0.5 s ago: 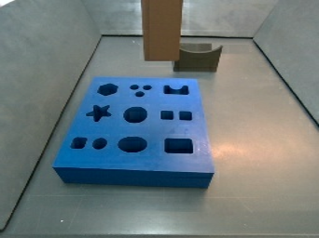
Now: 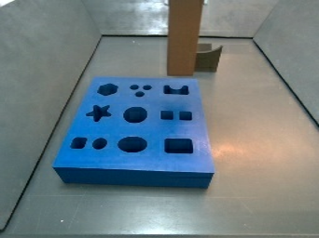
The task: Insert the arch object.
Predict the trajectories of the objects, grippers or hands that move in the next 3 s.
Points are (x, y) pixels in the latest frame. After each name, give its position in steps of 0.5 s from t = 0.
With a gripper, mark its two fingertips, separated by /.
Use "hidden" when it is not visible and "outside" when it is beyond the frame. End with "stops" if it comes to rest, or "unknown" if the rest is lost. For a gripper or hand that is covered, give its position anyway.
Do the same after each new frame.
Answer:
brown arch block: (183, 33) (183, 42) (183, 51) (181, 51) (183, 54) (182, 65) (181, 73)
robot gripper: (168, 21)/(201, 22) (168, 28)/(201, 29) (167, 35)/(202, 37) (166, 35)/(201, 37) (168, 38)/(202, 40) (167, 49)/(200, 52) (166, 57)/(198, 60)

